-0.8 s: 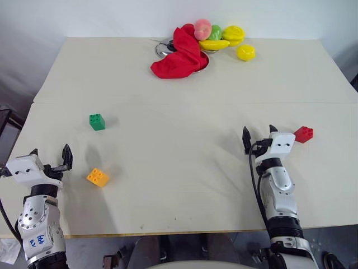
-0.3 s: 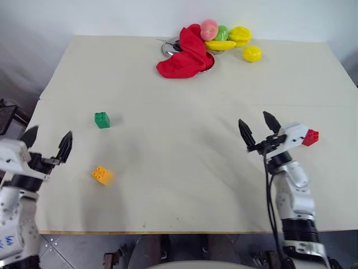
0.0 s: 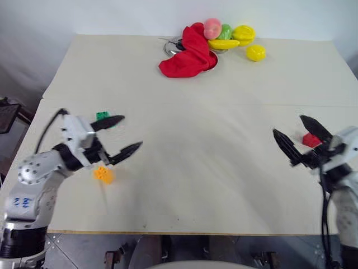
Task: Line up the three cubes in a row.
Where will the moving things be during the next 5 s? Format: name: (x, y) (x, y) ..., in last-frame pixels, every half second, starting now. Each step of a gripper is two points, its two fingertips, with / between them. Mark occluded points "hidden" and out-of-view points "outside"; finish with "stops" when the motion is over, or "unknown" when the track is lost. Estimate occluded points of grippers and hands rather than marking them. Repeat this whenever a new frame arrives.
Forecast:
red toy brick: (312, 140) (307, 136) (315, 140) (319, 140) (290, 144) (256, 153) (251, 157) (253, 157) (256, 158) stops
left gripper: (125, 117)/(143, 141) (172, 141)/(180, 170) (168, 140)/(178, 168) (168, 138)/(178, 166) (166, 137)/(177, 165) (163, 136)/(174, 165) (162, 139)/(171, 168) (115, 121)/(133, 146) (20, 160)/(52, 165) (64, 131)/(91, 136) (84, 122)/(109, 124)
right gripper: (273, 129)/(300, 115) (325, 180)/(357, 177) (305, 133)/(335, 129) (310, 137)/(331, 135) (281, 147)/(290, 140) (248, 160)/(250, 147) (245, 167)/(244, 149) (247, 163)/(245, 137) (225, 157)/(229, 127) (232, 157)/(239, 128) (229, 157)/(237, 128)

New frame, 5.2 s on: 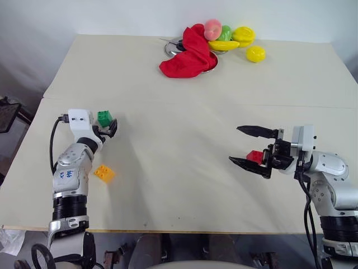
red toy brick: (255, 159) (256, 159) (258, 160) (260, 160) (263, 161) (260, 160) (258, 159) stops
green toy brick: (105, 119) (103, 114) (177, 127) (218, 155) (224, 154) (220, 153) (218, 153) stops
orange toy brick: (105, 174) (105, 174) (107, 171) (109, 170) (114, 168) (110, 170) (108, 171) (106, 172) (116, 163) (125, 153) (167, 149)
left gripper: (91, 119)/(116, 119) (96, 115)/(114, 115) (178, 122)/(182, 137) (216, 149)/(220, 163) (223, 149)/(226, 162) (170, 154)/(178, 168) (107, 160)/(120, 176) (56, 170)/(74, 187) (88, 159)/(101, 173) (120, 149)/(128, 159) (165, 143)/(167, 154)
right gripper: (228, 157)/(236, 128) (236, 163)/(243, 133) (279, 178)/(286, 149) (294, 194)/(303, 166) (294, 198)/(303, 169) (273, 197)/(277, 165) (248, 196)/(246, 160) (225, 193)/(219, 155) (242, 188)/(242, 154) (260, 184)/(266, 154) (277, 191)/(288, 163)

